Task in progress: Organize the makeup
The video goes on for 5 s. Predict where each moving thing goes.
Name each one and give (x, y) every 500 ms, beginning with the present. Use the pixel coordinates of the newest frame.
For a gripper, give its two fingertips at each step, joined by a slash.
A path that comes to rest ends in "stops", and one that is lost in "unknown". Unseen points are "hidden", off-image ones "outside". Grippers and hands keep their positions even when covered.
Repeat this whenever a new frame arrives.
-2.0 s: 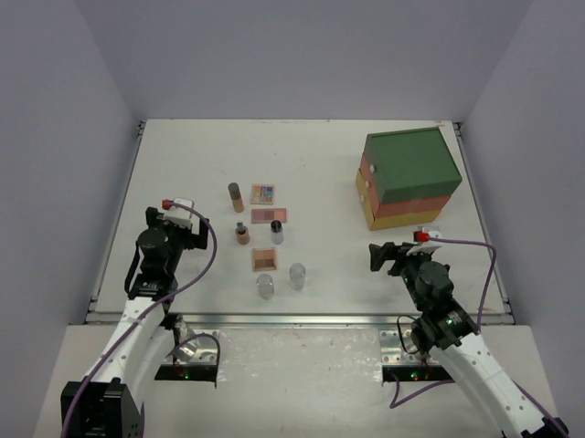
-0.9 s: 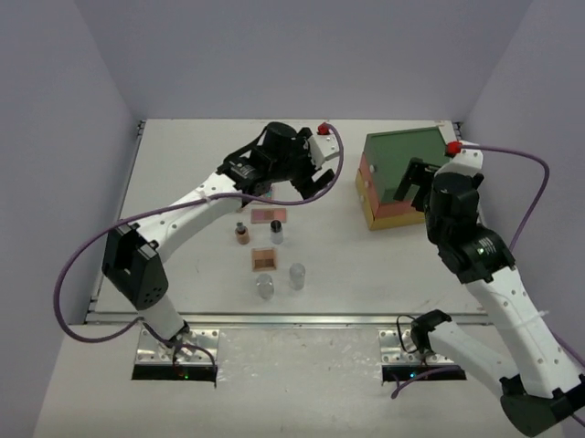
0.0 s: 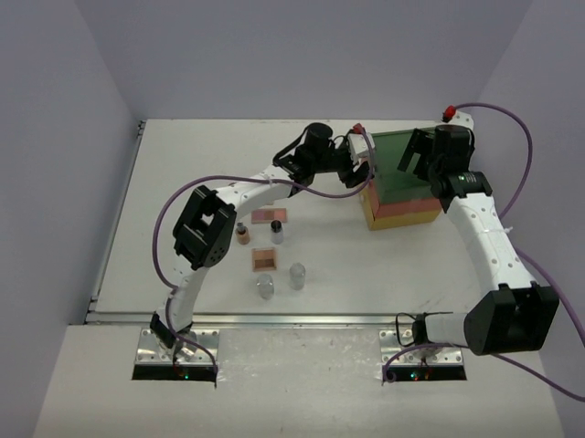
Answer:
green drawer: (403, 168) (403, 168) (403, 167) (399, 167) (380, 167) (368, 168) (360, 168) stops
robot's left gripper: (370, 158)/(375, 176) (373, 161)/(376, 172) (374, 165)/(376, 170) (370, 165)/(371, 169) (339, 168)/(340, 171) (319, 155)/(328, 180) (287, 128)/(307, 156) (203, 142)/(229, 159) (216, 173)/(237, 187) (228, 186)/(243, 196) (235, 189)/(240, 193)
robot's right gripper: (406, 159)/(438, 170) (404, 161)/(436, 171) (404, 161)/(436, 171) (404, 162)/(436, 171) (403, 163)/(435, 170) (399, 163)/(432, 169) (388, 170)/(421, 173) (376, 179)/(406, 180) (371, 190)/(401, 190) (371, 197)/(401, 196) (371, 199)/(401, 197)

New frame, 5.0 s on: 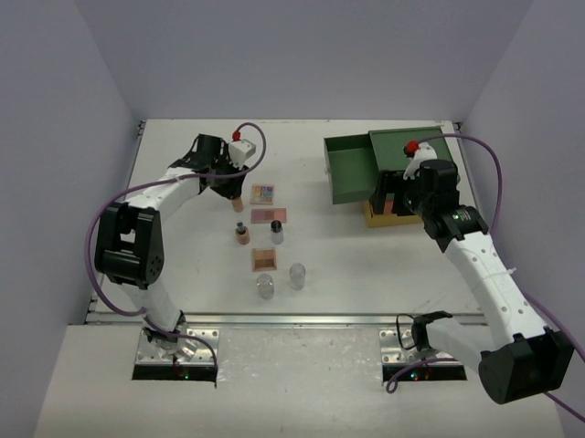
slim foundation tube with dark cap: (236, 197) (239, 154) (255, 150) hidden hidden hidden hidden (333, 173) stops
robot's left gripper: (235, 189)/(240, 193) (236, 145)/(242, 150) (245, 146)/(249, 153) (244, 159)/(248, 166) (228, 138)/(249, 168) (209, 145)/(238, 164) (211, 181)/(236, 202) (217, 192)/(237, 215) (235, 219)/(248, 242) (238, 230)/(247, 244) (243, 229)/(248, 236)
robot's right gripper: (371, 199)/(401, 197) (346, 196)/(371, 182) (253, 190)/(270, 151) (244, 175)/(255, 150) (257, 165)/(262, 155) (349, 143)/(359, 139) (344, 160)/(357, 157) (339, 161)/(359, 157) (340, 150)/(362, 144) (344, 165)/(366, 158) (345, 165)/(367, 157)

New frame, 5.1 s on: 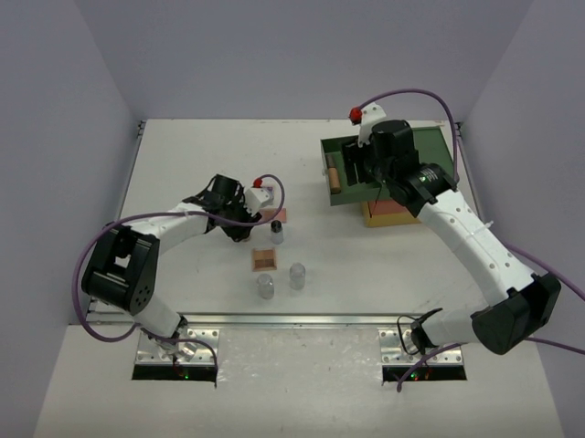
tan foundation pump bottle: (242, 232) (245, 203) (256, 180) (256, 187) (258, 184) (271, 172) hidden hidden hidden (344, 172) (344, 172)
robot's left gripper: (244, 229)/(249, 235) (245, 200)/(251, 206) (253, 177)/(258, 186) (256, 187)/(260, 196) (254, 181)/(262, 200) (234, 165)/(256, 191) (221, 170)/(246, 193) (220, 173)/(245, 197) (226, 179)/(249, 203) (247, 199)/(264, 222) (255, 212)/(270, 236)
robot's right gripper: (345, 167)/(367, 159) (333, 185)/(356, 165) (283, 209)/(294, 173) (255, 206)/(264, 174) (256, 196)/(260, 183) (302, 171)/(311, 162) (342, 163)/(353, 158) (343, 169)/(361, 164) (338, 167)/(357, 160) (338, 162)/(360, 152) (335, 185)/(359, 172)

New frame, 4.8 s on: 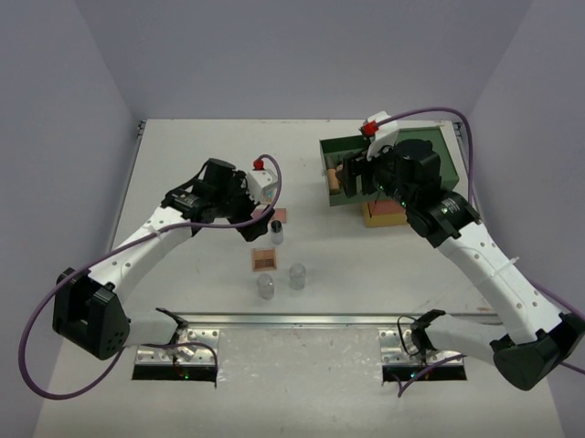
green drawer: (356, 170) (356, 170) (356, 170) (356, 170) (356, 170) (356, 170) (358, 170) (375, 168) (395, 166) (408, 165) (416, 165)
robot's left gripper: (252, 208)/(268, 231) (255, 214)/(270, 239) (250, 208)/(267, 234) (220, 203)/(241, 225) (210, 209)/(233, 231) stops
robot's right gripper: (337, 172)/(360, 160) (334, 193)/(358, 179) (332, 208)/(355, 194) (336, 213)/(360, 202) (321, 207)/(341, 197) (319, 166)/(339, 152) (326, 164)/(341, 148) (342, 160)/(357, 144) (360, 158)/(377, 143) (379, 159)/(398, 145) (385, 158)/(405, 145)

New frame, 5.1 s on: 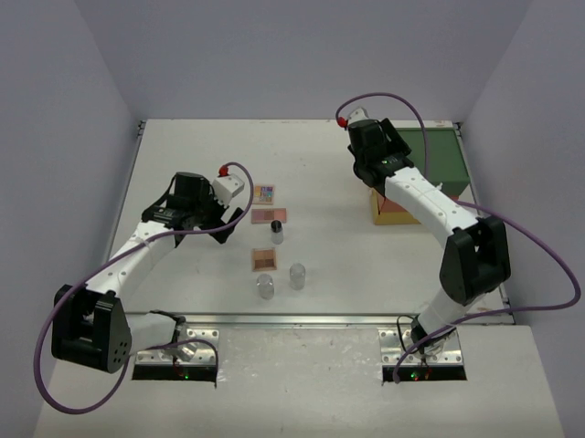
robot's right gripper: (385, 158)/(405, 145) (355, 165)/(371, 148) (352, 185)/(360, 171) (368, 182)/(377, 169) (371, 183)/(377, 174) (373, 181)/(377, 174) (377, 179)/(379, 174) (378, 176)/(380, 172) (378, 177)/(380, 174) (371, 174)/(371, 174) (364, 180)/(367, 175)

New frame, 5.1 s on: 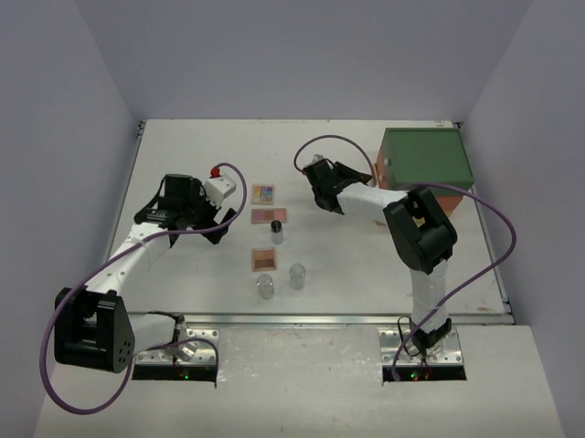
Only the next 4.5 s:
red drawer: (416, 178) (416, 178) (416, 178) (416, 178) (416, 178) (416, 178) (417, 178) (416, 178) (393, 177) (376, 177)
robot's right gripper: (366, 183)/(369, 177) (377, 190)/(380, 183) (377, 177)/(381, 170) (377, 183)/(381, 171) (378, 179)/(379, 171) (379, 182)/(381, 173) (381, 179)/(381, 176) (380, 178)/(381, 175) (356, 172)/(356, 170) (336, 174)/(337, 172)

